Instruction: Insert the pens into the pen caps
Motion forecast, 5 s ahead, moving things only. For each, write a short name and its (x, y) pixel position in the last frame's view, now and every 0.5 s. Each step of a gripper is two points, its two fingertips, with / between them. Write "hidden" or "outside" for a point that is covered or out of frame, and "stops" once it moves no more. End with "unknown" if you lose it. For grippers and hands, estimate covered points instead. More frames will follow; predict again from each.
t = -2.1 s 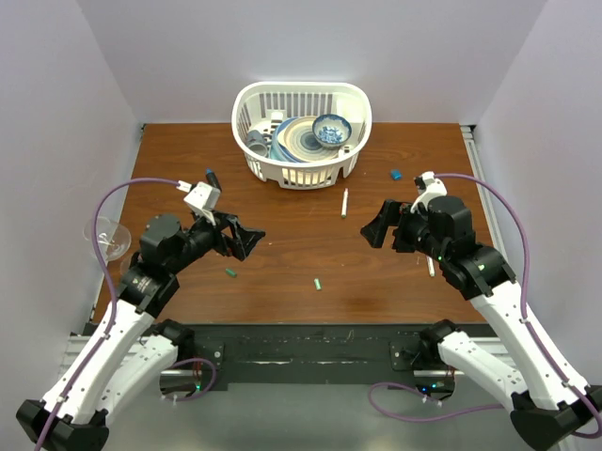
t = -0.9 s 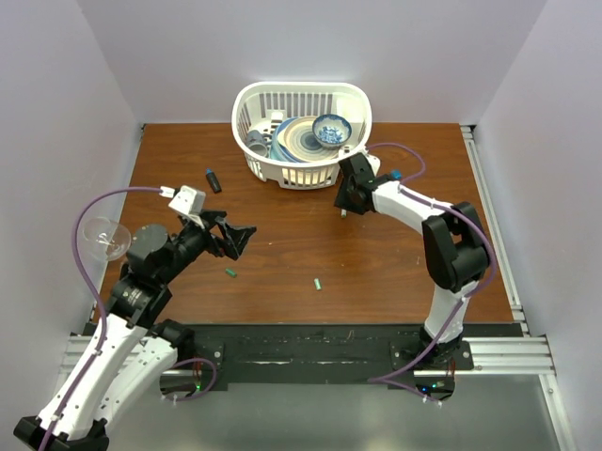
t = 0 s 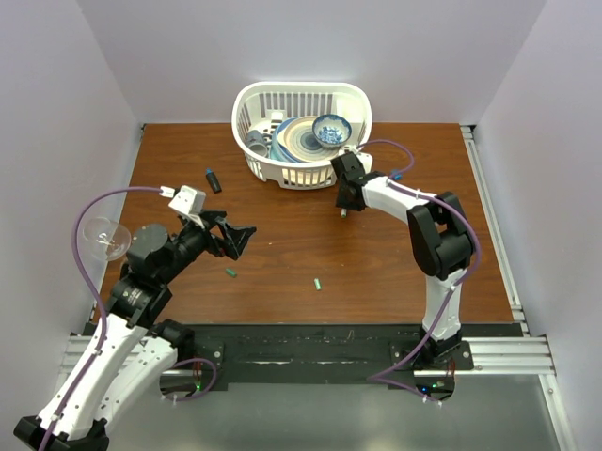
white pen: (344, 203) (344, 203) hidden hidden hidden (324, 231) (292, 232) (282, 244) (282, 253) (278, 246) (277, 242)
robot's left gripper: (227, 213)/(254, 226) (226, 213)/(254, 226) (225, 213)/(253, 226) (225, 213)/(252, 226) (235, 221)/(257, 227) (266, 229)/(280, 230) (287, 225)/(298, 228) (291, 237)/(291, 238) (294, 259)/(295, 259) (290, 243)/(290, 244) (288, 239)/(288, 239)
robot's right gripper: (345, 205)/(351, 206) (343, 206)/(350, 208) (344, 209)/(354, 212) (349, 213)/(352, 213) (359, 241)/(361, 242) (326, 247)/(328, 247) (289, 250)/(291, 249) (285, 253)/(297, 251) (292, 242)/(306, 240) (281, 260)/(295, 254) (267, 261)/(275, 258)

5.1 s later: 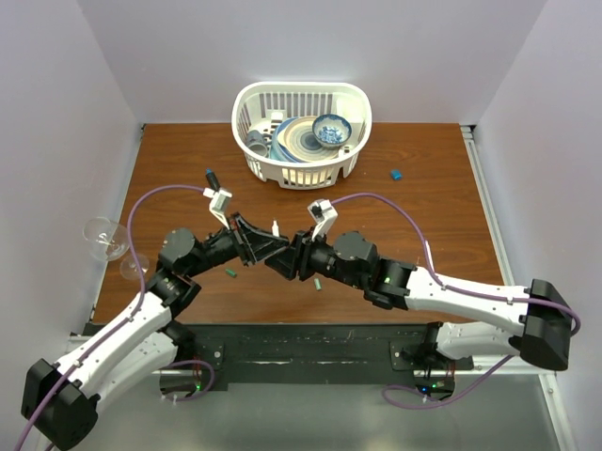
white pen: (277, 241) (291, 243) (306, 244) (330, 247) (335, 248) (338, 249) (345, 250) (349, 251) (353, 251) (360, 250) (364, 250)
robot's left gripper: (288, 239)/(288, 240) (287, 244)/(287, 245) (247, 222)/(264, 218) (220, 272)/(220, 272) (226, 279)/(226, 279) (242, 269)/(242, 269) (226, 241)/(237, 239) (222, 259)/(239, 260) (225, 265)/(244, 265) (226, 272)/(245, 272) (230, 274)/(244, 273)
robot's right gripper: (266, 261)/(273, 257) (270, 261)/(271, 261) (297, 260)/(298, 260) (320, 262)/(321, 262) (327, 262)/(329, 262) (328, 264)/(329, 264) (334, 263)/(335, 263) (339, 265)/(340, 265) (342, 265)/(344, 265) (349, 264)/(350, 263) (351, 265)/(352, 264)

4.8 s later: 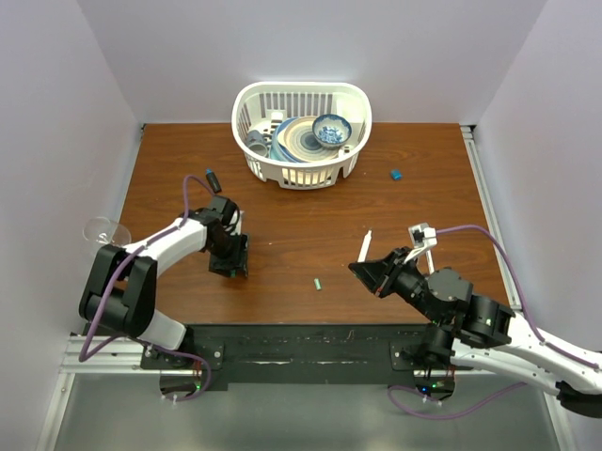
white pen: (363, 250) (366, 251) (359, 252) (333, 257) (294, 269) (285, 265) (276, 260) (275, 259) (275, 257) (276, 257) (280, 257)
dark green pen cap: (232, 272) (231, 272) (234, 268) (250, 252) (265, 216) (267, 219) (269, 223) (270, 227) (271, 232) (273, 235) (277, 237)
robot's left gripper: (230, 275)/(246, 274) (228, 271)/(238, 271) (230, 272)/(232, 272) (243, 266)/(243, 266) (268, 217)/(269, 217) (272, 217)/(272, 217) (272, 224)/(272, 224) (271, 230)/(272, 230) (273, 239)/(273, 239) (269, 240)/(275, 244) (272, 226)/(277, 237)
robot's right gripper: (351, 264)/(352, 264) (353, 265)/(355, 264) (353, 265)/(355, 265) (336, 271)/(338, 270) (287, 287)/(289, 286) (270, 280)/(271, 279) (269, 277)/(271, 276) (268, 275)/(270, 274) (270, 276)/(272, 275) (271, 269)/(272, 268) (275, 277)/(276, 275)

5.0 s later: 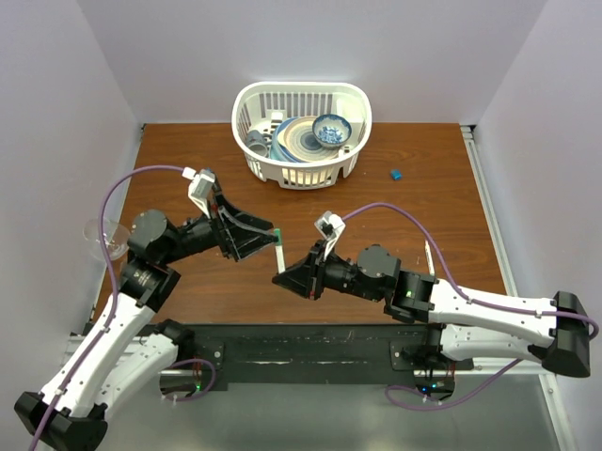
white pen: (280, 257) (277, 261) (274, 265) (271, 270) (269, 263) (265, 268) (263, 268) (262, 267) (260, 267) (258, 260) (255, 247)
dark green pen cap: (277, 237) (274, 241) (272, 244) (266, 252) (263, 246) (260, 250) (259, 249) (258, 249) (258, 249) (255, 242) (253, 230)
robot's left gripper: (272, 225)/(277, 235) (275, 222)/(278, 231) (278, 236)/(278, 237) (273, 245)/(272, 246) (269, 239)/(269, 240) (266, 244)/(266, 245) (272, 243)/(272, 244) (272, 243)/(272, 244) (267, 244)/(267, 245) (268, 235)/(268, 236) (265, 226)/(265, 227)
robot's right gripper: (274, 278)/(275, 277) (271, 282)/(272, 280) (269, 283)/(270, 282) (269, 287)/(270, 285) (270, 278)/(271, 276) (263, 283)/(265, 281) (266, 280)/(267, 278) (268, 278)/(269, 276) (257, 281)/(258, 279) (254, 272)/(255, 270) (251, 259)/(252, 256)

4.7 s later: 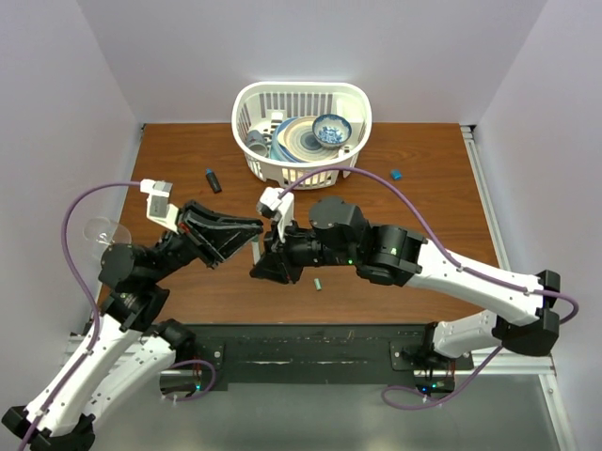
white pen: (256, 252) (255, 242) (269, 244) (278, 246) (279, 252) stops
dark green pen cap: (254, 235) (252, 226) (267, 221) (276, 222) (278, 231) (277, 235) stops
black highlighter with blue tip: (214, 180) (214, 180) (214, 180) (214, 180) (214, 180) (214, 180) (214, 180) hidden (214, 180) (213, 181) (215, 197)
robot's left gripper: (267, 230)/(267, 231) (264, 221)/(264, 222) (265, 221)/(265, 222) (294, 209)/(295, 209) (280, 220)/(281, 220) (278, 228)/(279, 228) (261, 229)/(274, 225) (205, 185)/(219, 177) (202, 178)/(216, 172) (206, 182)/(217, 178) (209, 193)/(216, 190)
robot's right gripper: (251, 265)/(253, 263) (252, 254)/(253, 251) (255, 257)/(256, 255) (316, 259)/(325, 239) (343, 265)/(360, 253) (343, 264)/(362, 253) (342, 263)/(361, 253) (343, 257)/(363, 247) (345, 249)/(366, 239) (342, 248)/(363, 237) (343, 245)/(364, 236)

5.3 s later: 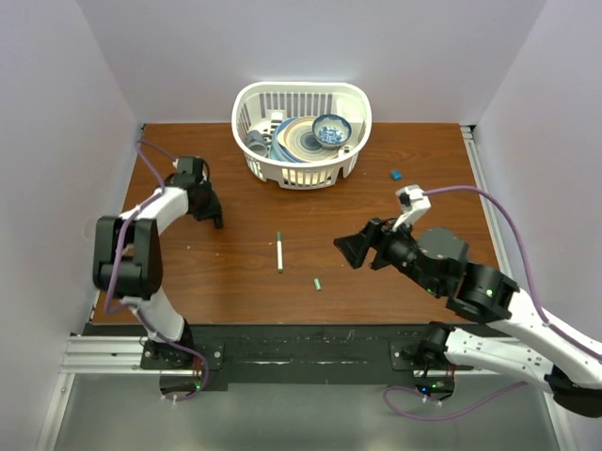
black highlighter with blue tip: (217, 215) (247, 229) (254, 227) (254, 227) (256, 228) (263, 214) (262, 225) (262, 225) (260, 220) (244, 215) (240, 214)
robot's left gripper: (213, 215)/(220, 212) (244, 228)/(250, 227) (251, 227)/(257, 227) (252, 226)/(257, 227) (251, 227)/(258, 228) (265, 223)/(271, 231) (270, 234)/(270, 235) (271, 238)/(271, 239) (271, 233)/(271, 234) (249, 225)/(250, 226) (246, 225)/(247, 226)
robot's right gripper: (334, 239)/(356, 233) (293, 208)/(315, 209) (263, 215)/(279, 217) (253, 213)/(266, 216) (253, 221)/(254, 221) (257, 204)/(258, 202) (259, 216)/(260, 215) (259, 217)/(260, 215) (271, 219)/(280, 211) (361, 160)/(381, 163) (397, 158)/(412, 165)

